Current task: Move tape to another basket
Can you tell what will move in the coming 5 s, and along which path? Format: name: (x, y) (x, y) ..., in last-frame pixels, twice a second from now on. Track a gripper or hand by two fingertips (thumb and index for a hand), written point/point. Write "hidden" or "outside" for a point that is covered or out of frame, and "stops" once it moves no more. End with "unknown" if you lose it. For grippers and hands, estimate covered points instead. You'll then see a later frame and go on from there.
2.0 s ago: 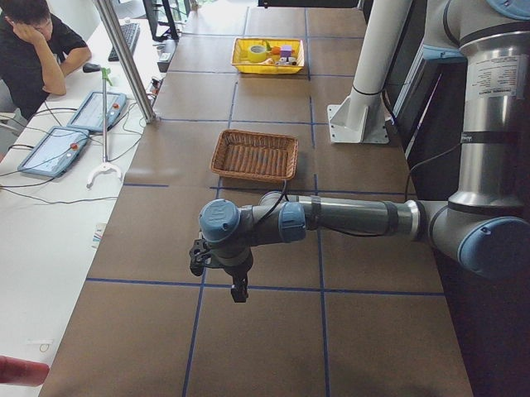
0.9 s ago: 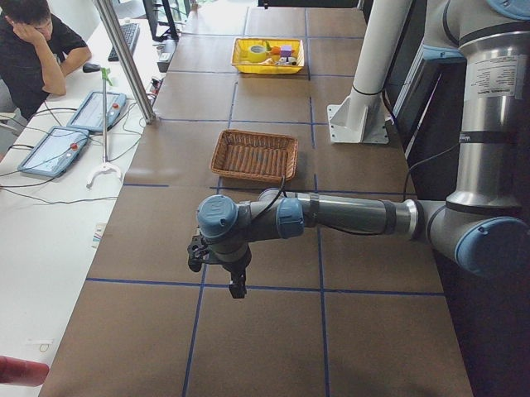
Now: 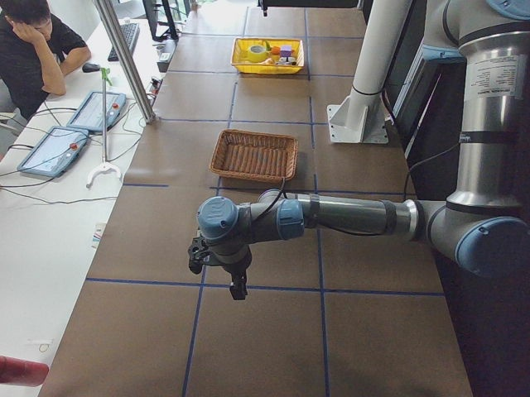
yellow tape roll: (257, 54) (257, 54) (257, 54) (257, 54) (255, 52) (254, 49) (253, 45) (255, 39) (265, 42) (275, 45) (281, 43)
robot's left gripper: (244, 293)/(246, 262) (242, 291)/(245, 260) (242, 291)/(244, 261) (240, 289)/(243, 258) (238, 287)/(241, 257) (238, 287)/(241, 257) (237, 284)/(241, 254) (228, 257)/(231, 228) (232, 193)/(231, 166) (236, 151)/(237, 125) (244, 111)/(245, 86)
robot's right gripper: (266, 21)/(264, 14) (260, 34)/(257, 27) (257, 48)/(254, 41) (258, 51)/(255, 45) (258, 53)/(256, 48) (257, 53)/(257, 52) (253, 45)/(252, 44) (255, 37)/(255, 37) (263, 44)/(264, 44) (277, 52)/(278, 54) (285, 54)/(285, 56)

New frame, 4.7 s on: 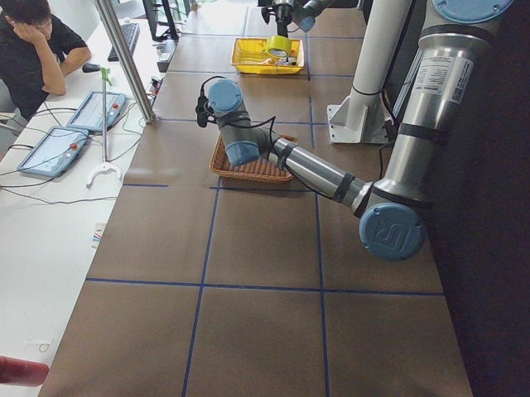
yellow tape roll: (278, 46) (282, 40) (286, 35) (288, 33) (291, 31) (294, 31) (296, 31) (296, 31) (293, 33) (289, 36) (277, 55)
robot's left gripper: (238, 138)/(239, 112) (251, 96)/(251, 70) (269, 64)/(266, 38) (287, 46)/(283, 22) (294, 37)/(290, 14) (294, 35)/(290, 12) (294, 32)/(290, 12) (294, 28)/(291, 17) (293, 25)/(293, 25) (290, 24)/(290, 24) (278, 45)/(278, 45)
robot's right gripper: (281, 53)/(282, 55) (286, 54)/(286, 55) (289, 45)/(290, 48) (290, 43)/(291, 46) (294, 42)/(295, 46) (298, 44)/(299, 47) (300, 44)/(301, 48) (300, 45)/(301, 48) (298, 38)/(303, 52) (295, 34)/(301, 52) (280, 32)/(286, 48)

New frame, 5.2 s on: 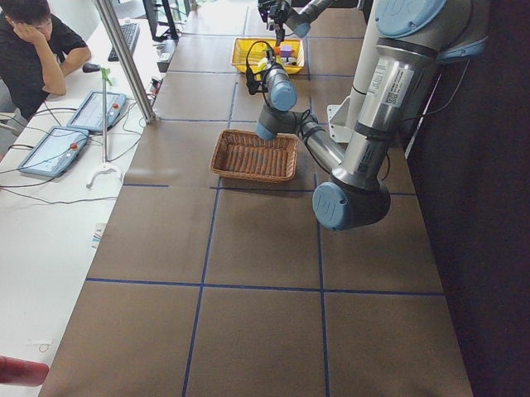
yellow tape roll: (268, 69) (256, 98) (257, 116) (257, 135) (258, 149) (258, 153) (259, 158) stops
hand on the left: (16, 29)/(8, 19) (16, 29)/(8, 19) (16, 29)/(8, 19) (16, 29)/(8, 19) (16, 29)/(8, 19) (16, 29)/(8, 19) (16, 29)/(8, 19) (15, 29)/(9, 19) (15, 28)/(11, 19) (16, 27)/(16, 17) (16, 27)/(20, 18)
robot's left gripper: (269, 62)/(269, 61) (253, 91)/(253, 91) (252, 112)/(252, 112) (258, 129)/(258, 129) (255, 143)/(255, 143) (257, 149)/(257, 149) (258, 153)/(258, 152) (255, 149)/(254, 140) (247, 146)/(250, 131) (227, 186)/(239, 168) (211, 269)/(225, 241)
robot's right gripper: (272, 34)/(277, 49) (259, 39)/(264, 48) (253, 38)/(257, 41) (253, 40)/(254, 39) (256, 35)/(255, 30) (256, 32)/(255, 25) (257, 33)/(255, 26) (257, 32)/(255, 25) (256, 24)/(254, 17) (259, 5)/outside (268, 3)/outside

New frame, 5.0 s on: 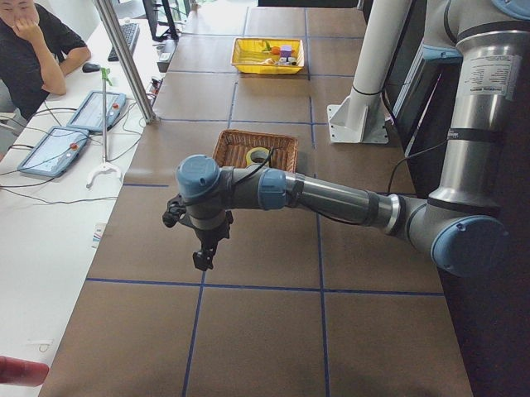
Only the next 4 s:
reacher stick with green handle: (105, 128) (105, 128) (105, 128) (97, 126) (86, 123) (73, 88) (59, 42) (53, 18) (57, 18)
hand on the left: (15, 27)/(19, 17) (33, 26)/(34, 21) (51, 25)/(50, 25) (58, 37)/(57, 42) (61, 53)/(62, 62) (57, 57)/(61, 66) (50, 56)/(58, 63) (49, 53)/(58, 60) (54, 48)/(61, 56)
robot's left gripper: (211, 266)/(226, 239) (216, 284)/(225, 253) (224, 284)/(231, 253) (230, 281)/(236, 251) (235, 284)/(240, 254) (237, 284)/(242, 254) (240, 286)/(245, 256) stops

